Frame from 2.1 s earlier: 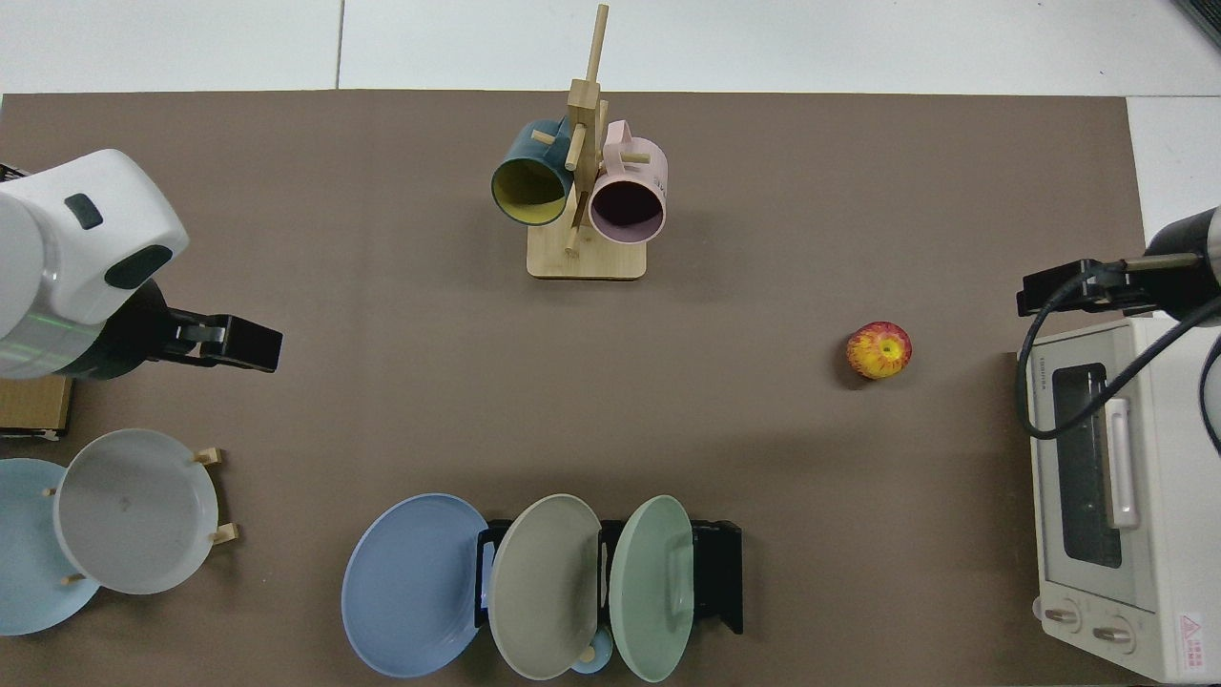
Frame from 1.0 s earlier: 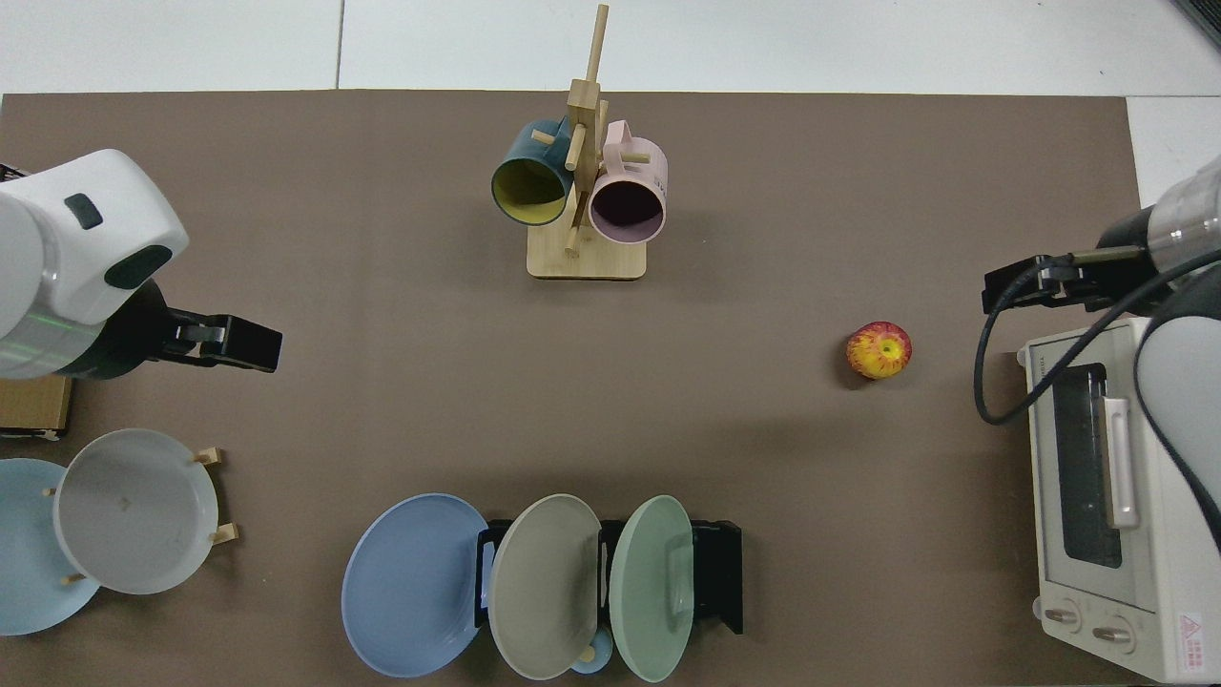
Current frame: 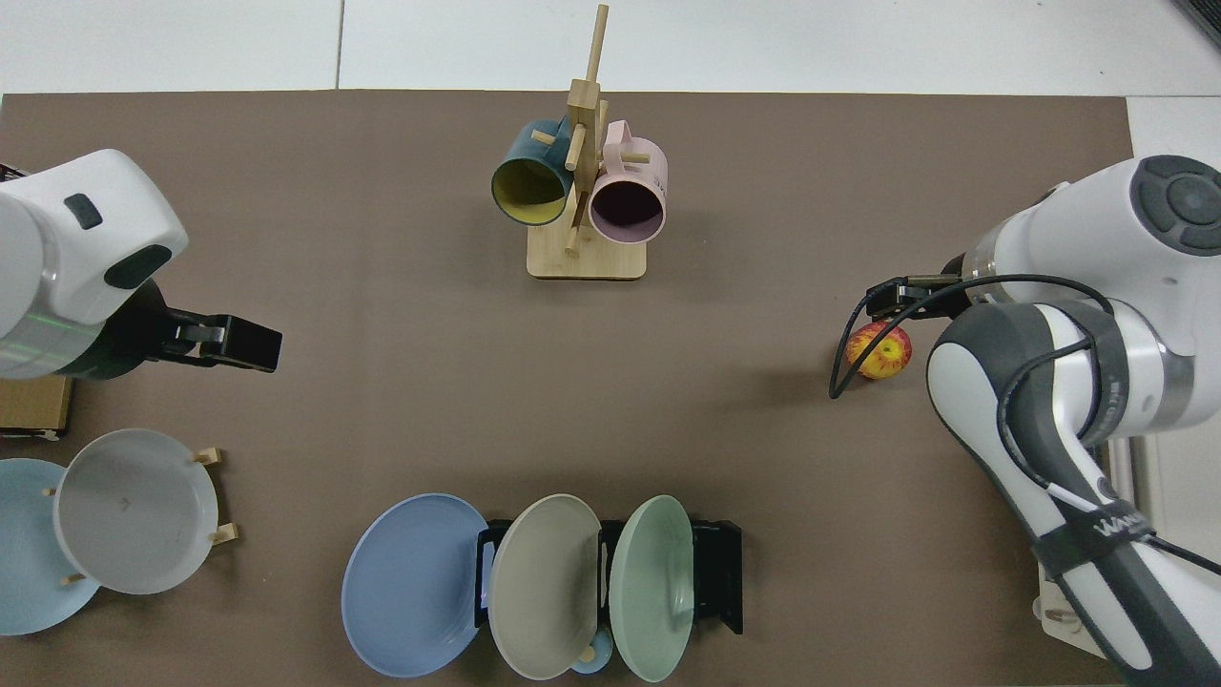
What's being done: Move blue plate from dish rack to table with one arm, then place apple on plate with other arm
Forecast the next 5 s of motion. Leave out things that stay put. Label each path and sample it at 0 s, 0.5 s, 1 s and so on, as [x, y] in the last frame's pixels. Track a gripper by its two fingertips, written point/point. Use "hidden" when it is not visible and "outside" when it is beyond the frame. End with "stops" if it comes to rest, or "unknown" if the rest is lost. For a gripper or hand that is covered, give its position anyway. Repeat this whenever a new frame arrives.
red-yellow apple: [879, 349] [879, 349] [879, 349] [882, 348] [896, 336] [934, 309] [960, 294] stops
blue plate: [416, 584] [416, 584] [416, 584] [416, 584] [416, 584] [416, 584] [416, 584] [418, 585] [417, 582] [395, 546] [440, 446]
robot's left gripper: [267, 359]/[157, 350] [266, 359]/[156, 350] [266, 359]/[156, 350] [266, 359]/[156, 350] [266, 359]/[156, 350] [277, 416]/[170, 408] [370, 517]/[283, 506] [419, 558]/[344, 546] [384, 553]/[376, 551] [336, 520]/[326, 519] [388, 406]/[379, 406]
robot's right gripper: [953, 320]/[876, 316] [924, 334]/[853, 330] [896, 348]/[832, 344] [898, 350]/[834, 347] [904, 346]/[851, 343] [957, 304]/[894, 300] [982, 289]/[915, 285] stops

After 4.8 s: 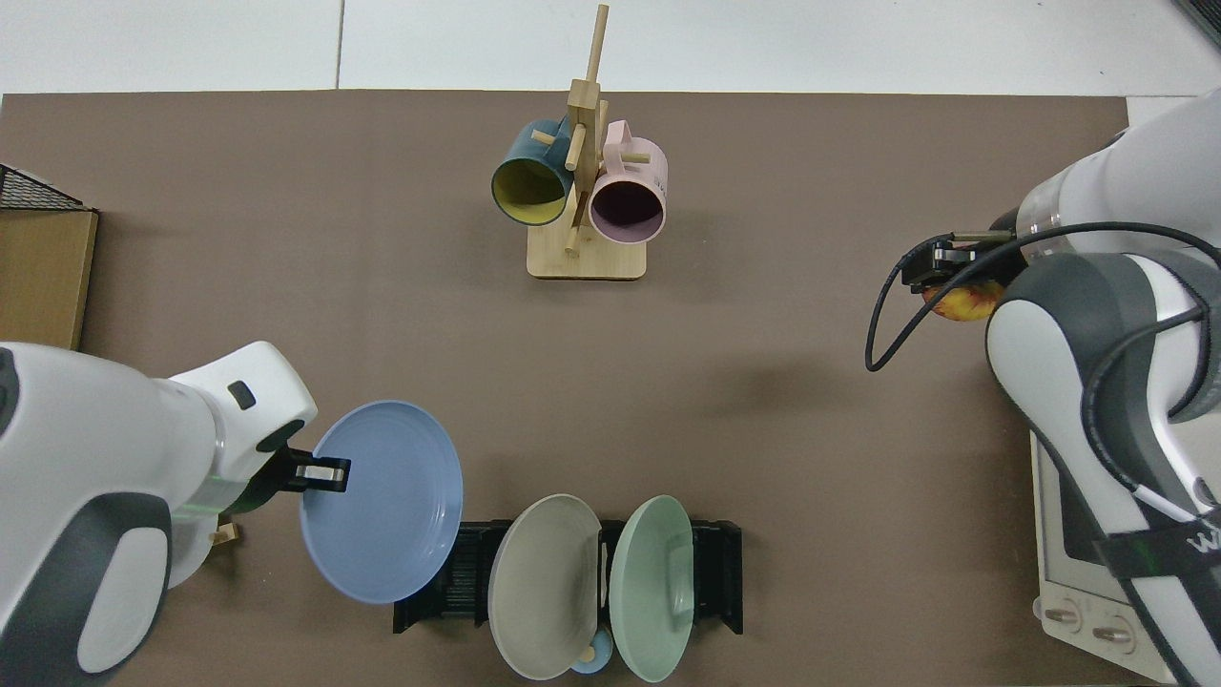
red-yellow apple: [965, 290] [965, 290] [963, 293] [958, 295] [920, 301] [808, 325] [675, 366] hidden hidden hidden [588, 405]
blue plate: [382, 502] [498, 391] [564, 407] [601, 416] stops
robot's left gripper: [328, 474]/[318, 473] [444, 376]/[436, 377] [526, 386]/[520, 386] [551, 397]/[536, 397] [531, 393]/[501, 389] [373, 402]/[322, 392] [297, 379]/[192, 363] [282, 372]/[173, 357] [266, 368]/[157, 356] [239, 364]/[129, 356] [238, 364]/[128, 356]
robot's right gripper: [981, 290]/[915, 286] [981, 290]/[915, 286] [979, 294]/[912, 290] [975, 295]/[908, 291] [949, 300]/[883, 298] [833, 317]/[770, 315] [698, 369]/[639, 359] [624, 391]/[569, 377] [619, 400]/[568, 387] [623, 414]/[559, 398] [668, 373]/[592, 356]

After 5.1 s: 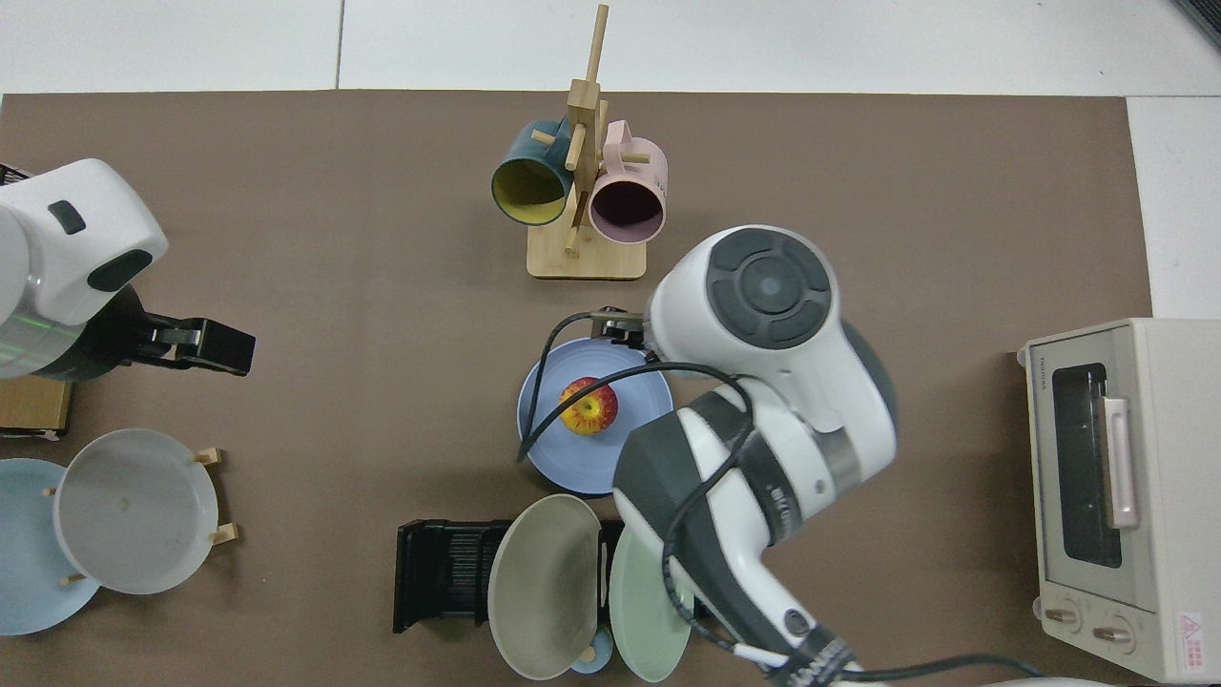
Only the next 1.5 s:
robot's right gripper: [704, 349]/[625, 336] [909, 261]/[829, 269] [1052, 262]/[962, 281] [1070, 300]/[976, 313]

